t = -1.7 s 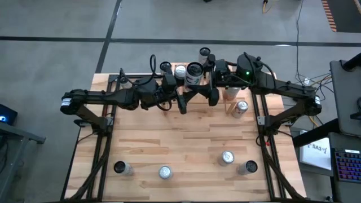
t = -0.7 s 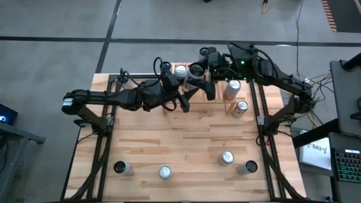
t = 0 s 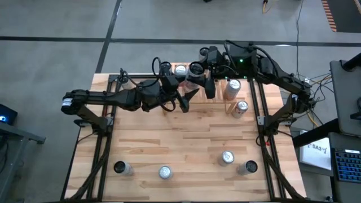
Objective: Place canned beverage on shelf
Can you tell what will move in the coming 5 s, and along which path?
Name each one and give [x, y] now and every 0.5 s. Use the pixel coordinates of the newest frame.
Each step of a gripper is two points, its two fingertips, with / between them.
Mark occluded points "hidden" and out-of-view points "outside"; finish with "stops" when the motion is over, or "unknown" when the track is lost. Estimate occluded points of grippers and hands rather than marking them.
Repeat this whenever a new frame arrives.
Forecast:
silver can with black lid: [194, 77] [197, 76] [200, 76] [201, 85] [201, 89] [202, 88] stops
robot's left gripper: [191, 76]/[199, 88] [183, 72]/[192, 85] [165, 60]/[174, 73] [161, 61]/[170, 73] stops
robot's right gripper: [188, 78]/[190, 67] [194, 70]/[196, 60] [194, 77]/[196, 67] [194, 85]/[196, 77] [194, 89]/[197, 81] [196, 88]/[199, 80] [196, 86]/[200, 78] [196, 86]/[201, 75] [197, 80]/[203, 70] [203, 80]/[208, 70] [207, 95]/[207, 94]

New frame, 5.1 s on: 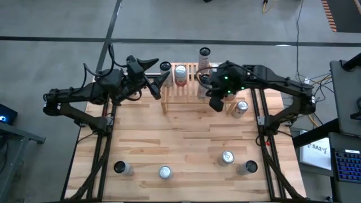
silver can with black lid: [204, 86] [204, 86] [204, 83] [204, 79] stops
robot's right gripper: [206, 95]/[206, 95] [205, 90]/[205, 90] [205, 86]/[205, 86] [206, 81]/[206, 81] [206, 77]/[206, 77] [208, 80]/[208, 80] [207, 83]/[207, 83] [207, 84]/[207, 84] [205, 84]/[205, 84] stops

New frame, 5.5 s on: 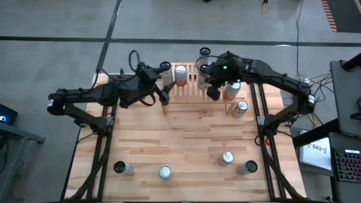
robot's left gripper: [167, 69]/[177, 80] [187, 81]/[192, 87] [202, 88]/[202, 88] [205, 86]/[205, 86] [204, 80]/[204, 80] [204, 78]/[204, 78] [204, 84]/[204, 84] [206, 83]/[206, 83] [205, 78]/[205, 78] [199, 62]/[199, 62] [190, 62]/[190, 62]
robot's right gripper: [205, 81]/[205, 81] [209, 71]/[209, 71] [209, 70]/[209, 70] [209, 70]/[209, 70] [210, 70]/[210, 70] [210, 69]/[210, 69] [210, 69]/[210, 69] [210, 69]/[210, 69] [210, 69]/[210, 69] [202, 75]/[202, 75] [202, 78]/[202, 78]

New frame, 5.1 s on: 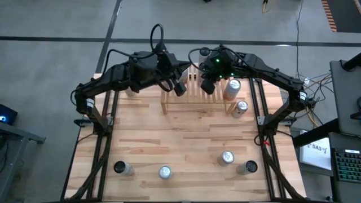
robot's left gripper: [190, 63]/[190, 63] [190, 62]/[190, 62] [190, 62]/[190, 62] [190, 63]/[190, 63] [190, 63]/[190, 63] [190, 63]/[190, 63] [181, 57]/[181, 57] [173, 53]/[173, 53] [173, 55]/[173, 55] [173, 55]/[173, 55] [175, 57]/[175, 57]
robot's right gripper: [202, 77]/[202, 77] [202, 74]/[202, 74] [204, 76]/[204, 76] [201, 76]/[201, 76] [202, 75]/[202, 75] [204, 73]/[204, 73] [200, 62]/[200, 62] [197, 63]/[197, 63] [197, 65]/[197, 65] [199, 68]/[199, 68] [203, 62]/[203, 62]

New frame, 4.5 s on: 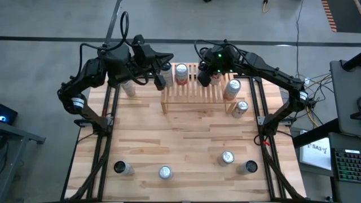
robot's left gripper: [173, 55]/[173, 55] [175, 57]/[175, 57] [176, 59]/[176, 59] [170, 72]/[170, 72] [188, 70]/[188, 70] [195, 66]/[195, 66] [197, 64]/[197, 64] [197, 64]/[197, 64] [197, 64]/[197, 64] [198, 65]/[198, 65] [199, 67]/[199, 67]
robot's right gripper: [199, 68]/[199, 68] [203, 62]/[203, 62] [207, 58]/[207, 58] [208, 60]/[208, 60] [210, 60]/[210, 60] stops

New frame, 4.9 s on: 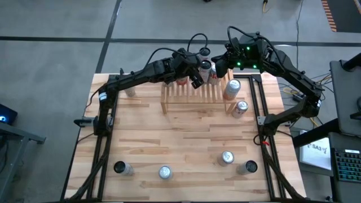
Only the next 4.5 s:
robot's left gripper: [199, 66]/[199, 66] [198, 67]/[198, 67] [197, 67]/[197, 67] [197, 67]/[197, 67] [199, 69]/[199, 69] [196, 66]/[196, 66] [186, 56]/[186, 56] [181, 54]/[181, 54] [181, 58]/[181, 58] [180, 61]/[180, 61]
robot's right gripper: [211, 60]/[211, 60] [211, 60]/[211, 60] [211, 60]/[211, 60] [211, 60]/[211, 60] [211, 60]/[211, 60] [210, 60]/[210, 60] [203, 65]/[203, 65] [207, 65]/[207, 65] stops

